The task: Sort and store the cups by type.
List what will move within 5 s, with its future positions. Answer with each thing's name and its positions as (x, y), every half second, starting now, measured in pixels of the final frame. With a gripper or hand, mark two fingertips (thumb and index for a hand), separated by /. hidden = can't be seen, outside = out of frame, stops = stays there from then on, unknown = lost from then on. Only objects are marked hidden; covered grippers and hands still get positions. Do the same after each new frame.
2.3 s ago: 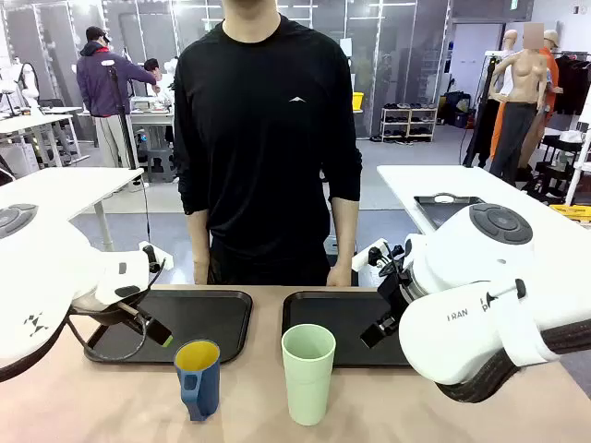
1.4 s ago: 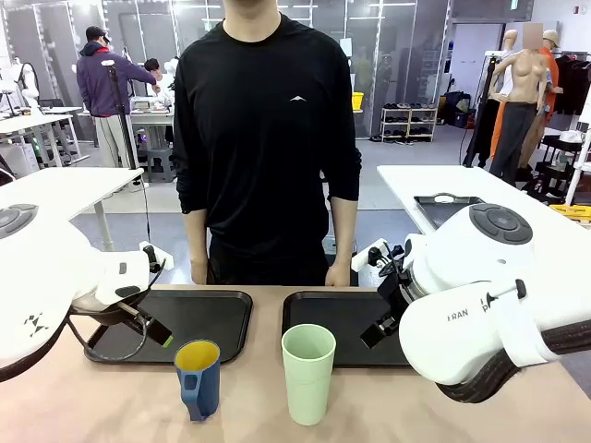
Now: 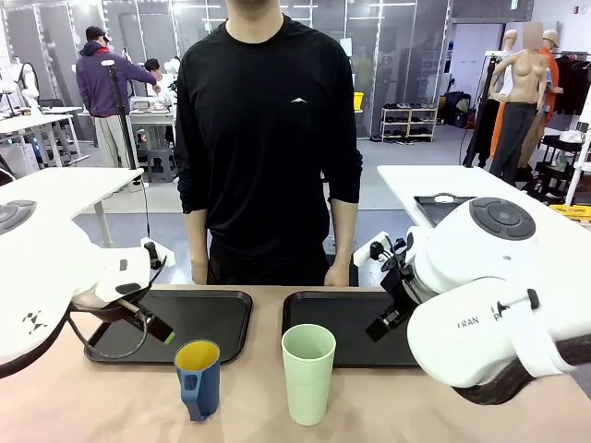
hand on the left: (204, 289)/(199, 299) (203, 289)/(199, 299) (203, 289)/(198, 299) (202, 289)/(198, 299) (203, 288)/(198, 298) (203, 287)/(198, 297) (203, 287)/(198, 297) (201, 284)/(196, 294) stops
hand on the right: (326, 289)/(333, 299) (325, 288)/(332, 298) (324, 287)/(331, 298) (323, 287)/(331, 297) (323, 286)/(331, 296) (323, 285)/(331, 296) (323, 285)/(330, 295) (303, 218)/(317, 227) (287, 206)/(308, 232) (282, 233)/(303, 268) (280, 240)/(300, 275)
robot's left gripper: (168, 338)/(139, 317) (173, 299)/(140, 278) (179, 290)/(145, 269) (167, 289)/(132, 268) (128, 306)/(91, 294) (126, 309)/(91, 297) stops
robot's right gripper: (403, 309)/(373, 333) (409, 268)/(372, 296) (408, 253)/(367, 282) (419, 249)/(378, 276) (479, 271)/(438, 291) (491, 290)/(451, 306) stops

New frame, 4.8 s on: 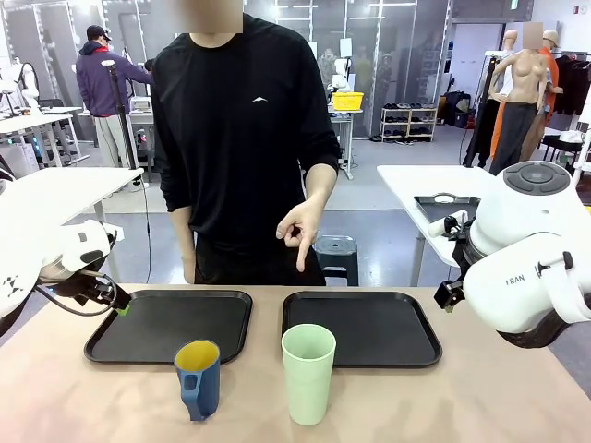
hand on the left: (194, 281)/(192, 290) (201, 283)/(199, 293) stops
robot's right gripper: (488, 292)/(448, 307) (488, 292)/(448, 307) (479, 292)/(444, 314) (455, 280)/(444, 318) (475, 278)/(482, 320) (476, 280)/(484, 322) (474, 317)/(484, 355) (423, 318)/(433, 358) (395, 333)/(405, 372) (382, 322)/(391, 356) (384, 321)/(393, 356)

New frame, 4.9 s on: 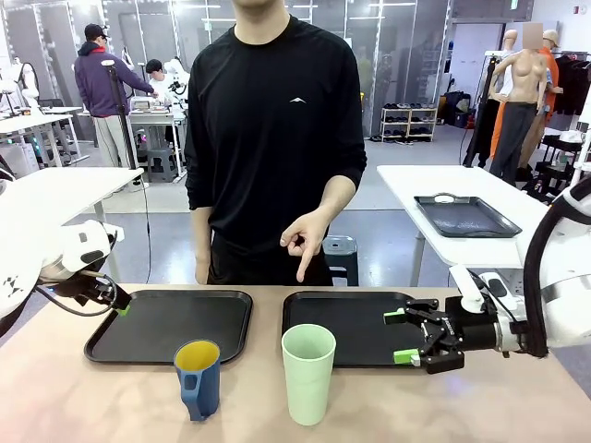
light green tumbler: (308, 372) (308, 372) (308, 372) (308, 372) (306, 372) (303, 371) (301, 371) (299, 371) (298, 371) (299, 357) (309, 332)
hand on the right: (283, 245)/(300, 281) (281, 246)/(297, 282) (278, 246)/(294, 282) (275, 246)/(291, 283) (275, 246)/(291, 283) (275, 246)/(292, 283) (275, 246)/(292, 283) (276, 247)/(293, 283) (277, 247)/(294, 283) (299, 258)/(306, 264) (330, 282)/(337, 290)
robot's right gripper: (384, 321)/(393, 356) (366, 330)/(378, 365) (332, 343)/(346, 378) (319, 353)/(334, 388) (308, 356)/(324, 391) (298, 360)/(313, 393) (288, 362)/(304, 396) (282, 370)/(294, 397) (282, 374)/(291, 394) (282, 356)/(297, 386) (292, 331)/(307, 362)

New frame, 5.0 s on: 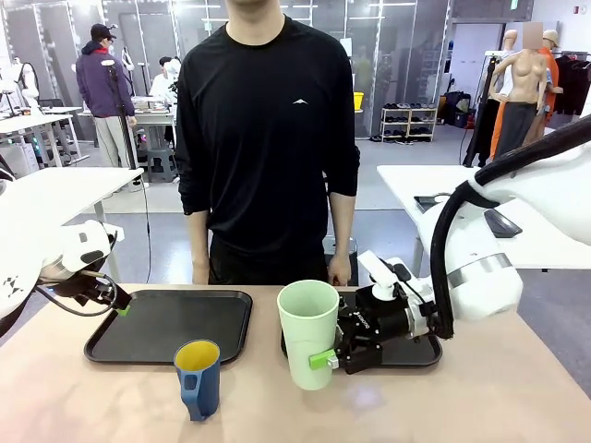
light green tumbler: (309, 332) (309, 333) (309, 333) (309, 333) (309, 333) (309, 333) (308, 331) (297, 317) (265, 286) (222, 275) (189, 281)
hand on the left: (205, 289)/(200, 299) (208, 289)/(203, 298) (204, 249)/(196, 254) (189, 110)/(178, 105) (200, 188)/(182, 205) (209, 249)/(187, 284) (214, 250)/(192, 285) (221, 249)/(198, 283) stops
robot's right gripper: (292, 331)/(307, 362) (294, 331)/(309, 362) (294, 331)/(309, 362) (294, 331)/(309, 362) (294, 331)/(309, 362) (294, 331)/(309, 362) (294, 331)/(309, 362) (284, 316)/(296, 345) (256, 283)/(262, 306) (214, 275)/(217, 294) (184, 279)/(182, 298)

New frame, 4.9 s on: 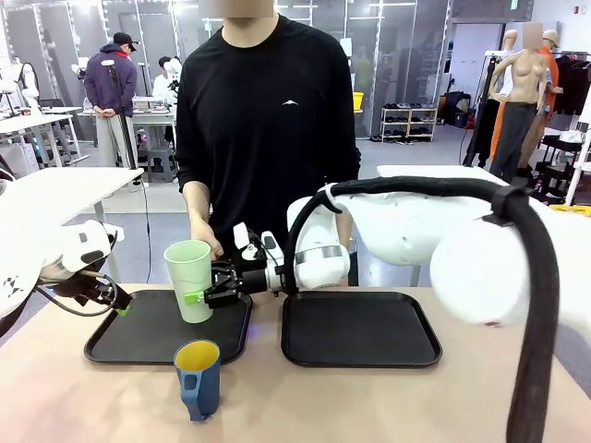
light green tumbler: (191, 280) (181, 286) (179, 294) (179, 300) stops
hand on the left: (222, 253)/(198, 286) (221, 253)/(199, 286) (222, 252)/(199, 284) (223, 250)/(200, 282) (223, 249)/(201, 281) (220, 250)/(202, 270) (215, 259)/(202, 269) (209, 281)/(205, 291) stops
robot's right gripper: (188, 278)/(186, 298) (178, 285)/(173, 303) (176, 292)/(171, 310) (177, 298)/(171, 317) (180, 298)/(174, 319) (186, 298)/(180, 318) (212, 298)/(207, 316) (250, 296)/(244, 314) (255, 296)/(249, 315) (254, 296)/(249, 315) (260, 297)/(254, 317)

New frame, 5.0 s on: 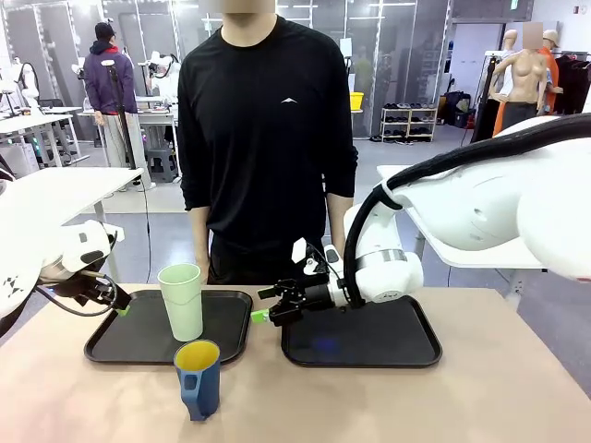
hand on the left: (206, 284)/(202, 293) (206, 284)/(202, 293) (207, 284)/(203, 293) (207, 283)/(203, 293) (215, 219)/(204, 224) (225, 201)/(212, 252) (227, 226)/(207, 275) (229, 251)/(202, 298) (230, 258)/(201, 305) (228, 259)/(200, 306) (226, 261)/(197, 307)
robot's left gripper: (124, 311)/(88, 301) (124, 311)/(88, 301) (124, 311)/(88, 301) (124, 311)/(88, 301) (124, 311)/(88, 301) (124, 311)/(88, 301) (124, 311)/(88, 301) (124, 311)/(88, 301) (124, 320)/(93, 304) (74, 343)/(65, 313) (56, 356)/(68, 319)
robot's right gripper: (260, 297)/(254, 317) (322, 307)/(313, 336) (382, 325)/(372, 357) (397, 328)/(388, 360) stops

